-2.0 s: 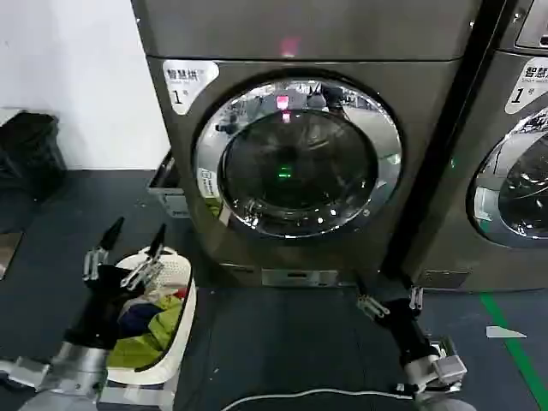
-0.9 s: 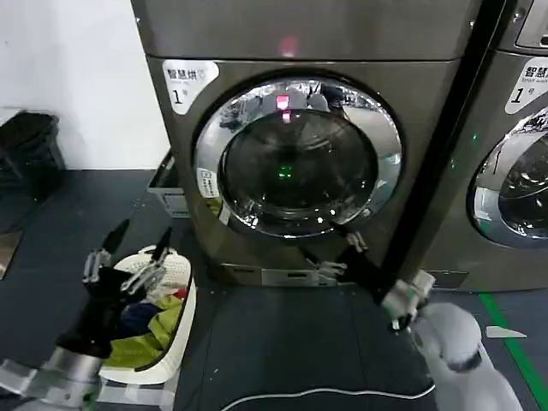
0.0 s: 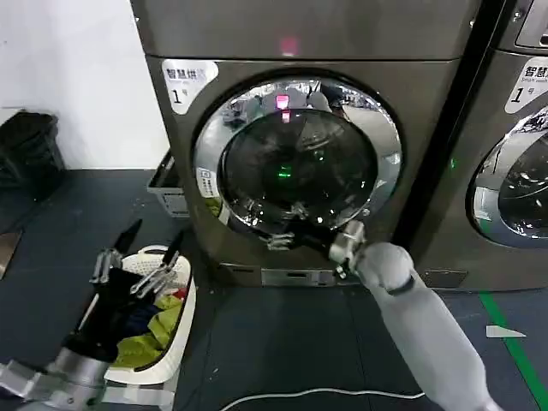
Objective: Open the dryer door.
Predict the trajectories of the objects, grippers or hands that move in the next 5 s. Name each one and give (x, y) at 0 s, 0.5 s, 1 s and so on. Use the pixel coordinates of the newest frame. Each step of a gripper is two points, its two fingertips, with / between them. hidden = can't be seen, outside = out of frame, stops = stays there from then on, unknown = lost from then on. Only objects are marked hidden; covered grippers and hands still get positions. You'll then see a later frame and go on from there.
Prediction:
round glass dryer door: (297, 159) (297, 159) (297, 159) (297, 161) (296, 167) (296, 179) (298, 192) (306, 204) (310, 209) (314, 214) (335, 227)
left gripper: (141, 219)/(182, 230) (138, 219)/(179, 231) (142, 221)/(183, 232) (140, 221)/(182, 233) (134, 218)/(175, 230) (121, 209)/(160, 218) (117, 193)/(153, 203) (132, 178)/(166, 188) (170, 179)/(199, 194) (217, 197)/(242, 226) (258, 216)/(283, 252)
right gripper: (247, 229)/(274, 203) (216, 214)/(239, 187) (211, 215)/(231, 187) (204, 220)/(223, 190) (197, 239)/(215, 202) (204, 267)/(216, 219) (223, 295)/(227, 248) (250, 325)/(249, 274) (279, 341)/(273, 289) (328, 326)/(325, 280) outside

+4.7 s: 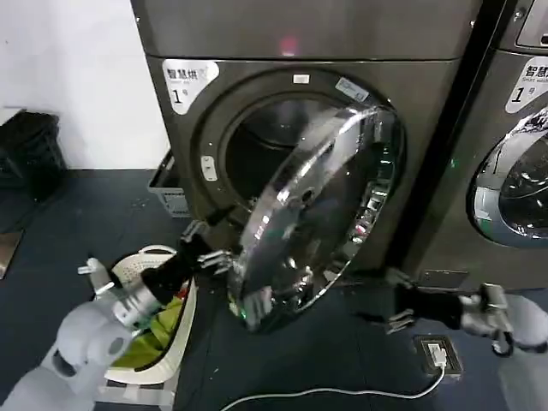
round glass dryer door: (316, 217) (348, 233) (380, 250) (426, 258) (465, 263) (479, 257) (492, 242) (499, 227) stops
left gripper: (235, 205)/(258, 242) (274, 223)/(299, 258) (313, 240)/(341, 274) (363, 249)/(391, 284) (411, 256)/(439, 293) (447, 252)/(475, 288) (454, 234)/(482, 266) (436, 213)/(463, 242) (410, 201)/(437, 231) (355, 203)/(379, 233) (278, 224)/(299, 253)

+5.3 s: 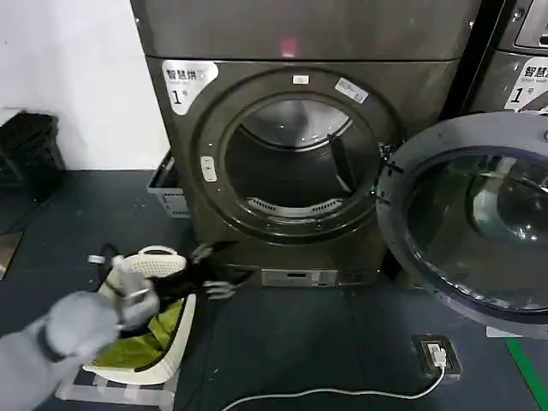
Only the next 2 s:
left gripper: (237, 242)/(254, 271) (164, 275)/(169, 310) (116, 286)/(116, 322) (103, 291)/(104, 325) (99, 293)/(100, 327)

